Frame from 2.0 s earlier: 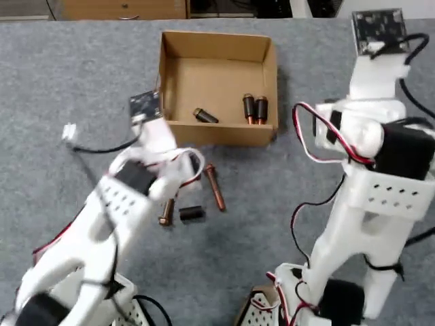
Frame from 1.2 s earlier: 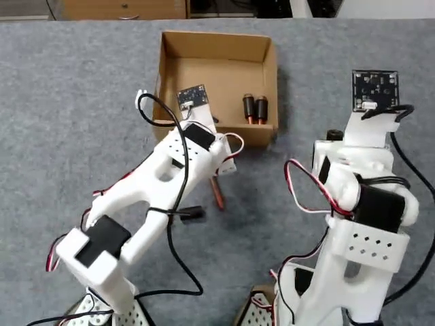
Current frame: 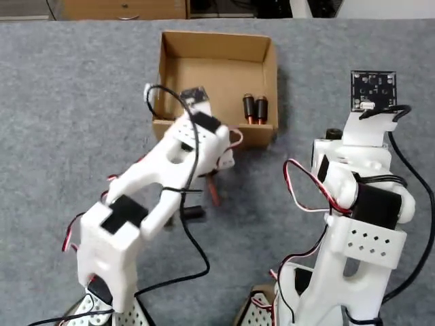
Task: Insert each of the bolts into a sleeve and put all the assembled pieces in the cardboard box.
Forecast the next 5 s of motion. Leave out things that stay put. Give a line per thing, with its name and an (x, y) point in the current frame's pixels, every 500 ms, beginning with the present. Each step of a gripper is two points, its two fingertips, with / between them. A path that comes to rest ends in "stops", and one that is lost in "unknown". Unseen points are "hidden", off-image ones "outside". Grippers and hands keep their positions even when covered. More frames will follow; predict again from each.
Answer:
copper bolt: (210, 182) (207, 152) (203, 121) (235, 119) (235, 125) (235, 132) (233, 141) (226, 152) (229, 166) (238, 166) (249, 163)
black sleeve: (333, 138) (317, 133) (282, 161) (253, 167) (241, 170) (236, 173) (235, 174) (234, 176) (237, 184) (243, 179) (250, 169)
left gripper: (203, 175)/(213, 172) (197, 140)/(209, 137) (193, 104)/(207, 101) (226, 103)/(242, 103) (223, 110)/(240, 112) (223, 118)/(239, 120) (222, 128)/(238, 130) (214, 142)/(230, 143) (217, 153)/(233, 157) (211, 150)/(232, 155) (201, 143)/(228, 148)
right gripper: (325, 143)/(341, 144) (306, 137)/(326, 138) (271, 162)/(290, 162) (244, 168)/(262, 162) (233, 172)/(250, 166) (229, 175)/(245, 169) (228, 176)/(244, 169) (227, 179)/(243, 172) (229, 188)/(245, 179) (235, 182)/(252, 173) (241, 172)/(260, 164)

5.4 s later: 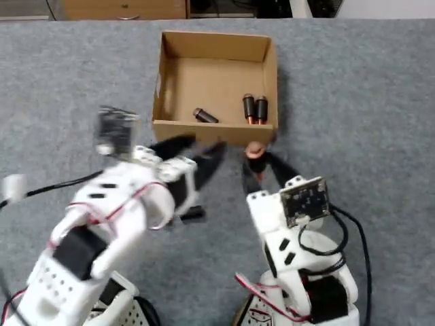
copper bolt: (257, 160) (252, 106) (246, 51) hidden hidden (228, 102) stops
black sleeve: (256, 162) (251, 106) (246, 50) hidden hidden (228, 98) stops
copper bolt with black sleeve: (249, 110) (249, 110) (249, 110) hidden hidden (241, 106) stops
left gripper: (194, 138)/(225, 143) (152, 167)/(175, 167) (110, 195)/(125, 190) (101, 215)/(113, 209) (101, 219)/(113, 213) (101, 219)/(113, 213) (101, 219)/(113, 213) (101, 219)/(113, 213) (101, 219)/(113, 213) (101, 219)/(113, 213) (86, 235)/(96, 228)
right gripper: (247, 164)/(266, 157) (242, 109)/(261, 104) (238, 54)/(255, 51) (232, 79)/(246, 77) (225, 98)/(241, 95) (232, 87)/(251, 84) (249, 53)/(275, 50) (231, 45)/(264, 37) (211, 126)/(223, 107) (198, 202)/(196, 178) (199, 220)/(194, 198)

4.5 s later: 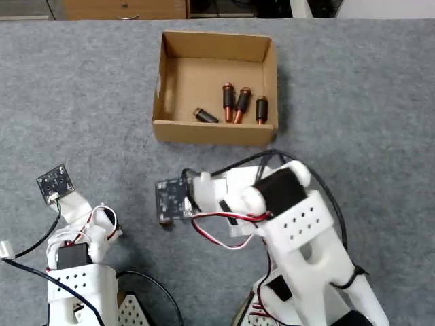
black sleeve: hidden hidden hidden hidden hidden hidden hidden hidden hidden (264, 120) (304, 133)
left gripper: (101, 219)/(113, 213) (86, 235)/(96, 228) (78, 238)/(88, 230) (77, 239)/(86, 231) (77, 239)/(86, 231) (77, 239)/(86, 231) (77, 239)/(86, 231) (77, 237)/(87, 229) (77, 234)/(88, 226) (93, 216)/(107, 211) (114, 200)/(127, 202)
right gripper: (198, 202)/(196, 178) (199, 220)/(194, 198) (192, 214)/(189, 194) (189, 219)/(184, 200) (191, 222)/(187, 204) (192, 219)/(189, 206) (192, 214)/(190, 201) (197, 191)/(198, 179) (204, 159)/(212, 146) (250, 129)/(267, 121) (291, 137)/(313, 137)

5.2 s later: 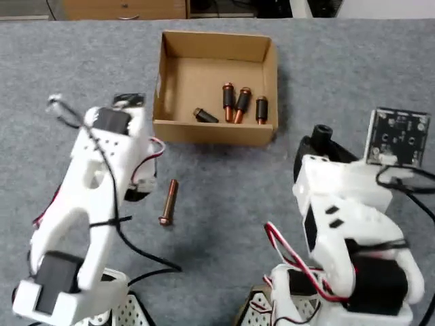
copper bolt: (169, 203) (169, 203) (169, 203) (172, 203) (179, 201) (159, 188) (142, 185) (139, 195) (142, 202) (141, 186) (141, 192)
black sleeve: (322, 139) (321, 140) (316, 141) (315, 141) (315, 141) (315, 141) (315, 141) (313, 143) (311, 146) (311, 146) (308, 149)
left gripper: (122, 194)/(135, 198) (147, 192)/(163, 196) (162, 204)/(182, 210) (167, 208)/(185, 213) (172, 207)/(185, 210) (149, 193)/(160, 198) (131, 186)/(137, 194) (127, 190)/(127, 201) (128, 198)/(128, 208) (127, 182)/(128, 194) (127, 187)/(128, 198)
right gripper: (307, 141)/(330, 145) (307, 142)/(329, 146) (302, 143)/(325, 147) (302, 143)/(324, 147) (302, 143)/(324, 147) (302, 143)/(324, 147) (301, 144)/(324, 147) (300, 146)/(322, 148) (298, 150)/(319, 151) (298, 150)/(319, 151) (296, 153)/(317, 153)

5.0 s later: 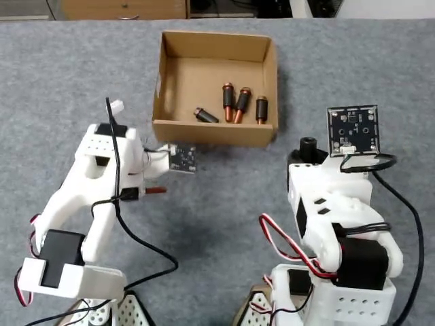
copper bolt: (141, 192) (145, 197) (145, 197) (145, 197) (145, 197) (145, 198) (146, 200) (146, 204) (143, 206) (142, 197) (165, 158)
black sleeve: (308, 149) (309, 147) (309, 146) (309, 145) (310, 143) (311, 141) (311, 141) (311, 140) (311, 140) (309, 141) (300, 148)
left gripper: (127, 187)/(128, 198) (129, 187)/(133, 203) (130, 162)/(149, 171) (128, 148)/(155, 135) (122, 193)/(142, 168) (125, 203)/(140, 184) (127, 208)/(139, 193) (128, 209)/(141, 198) (129, 207)/(138, 199) (130, 196)/(140, 188) (154, 153)/(166, 149)
right gripper: (296, 153)/(317, 153) (296, 151)/(318, 151) (296, 151)/(318, 151) (296, 150)/(318, 150) (297, 147)/(319, 148) (298, 145)/(321, 145) (298, 145)/(320, 145) (299, 145)/(320, 145) (299, 144)/(321, 145) (297, 145)/(319, 146) (288, 152)/(309, 152)

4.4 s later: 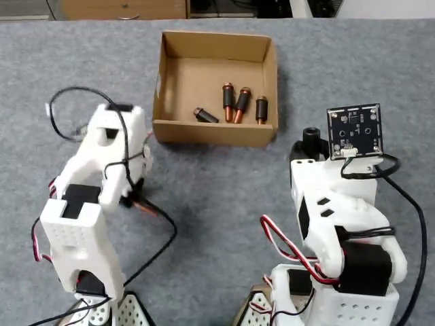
copper bolt: (137, 204) (161, 166) (184, 127) (207, 89) (214, 109) (222, 129) (223, 133) (217, 139) (218, 147) (218, 154) (217, 168)
black sleeve: (311, 140) (302, 146) (293, 153) (283, 160) (260, 167) (236, 174) (222, 183) (225, 181) (226, 183) (226, 185) (226, 188)
left gripper: (125, 204)/(135, 196) (149, 162)/(161, 157) (173, 119)/(188, 118) (197, 77)/(214, 79) (204, 96)/(221, 98) (211, 116)/(228, 118) (213, 122)/(229, 125) (207, 129)/(222, 132) (207, 137)/(223, 140) (207, 145)/(223, 147) (207, 160)/(223, 162)
right gripper: (299, 144)/(321, 145) (290, 151)/(311, 151) (281, 158)/(302, 157) (272, 164)/(292, 163) (249, 170)/(268, 167) (227, 177)/(245, 172) (213, 187)/(230, 179) (217, 185)/(233, 177) (217, 187)/(234, 178) (218, 189)/(235, 179) (218, 191)/(235, 182)

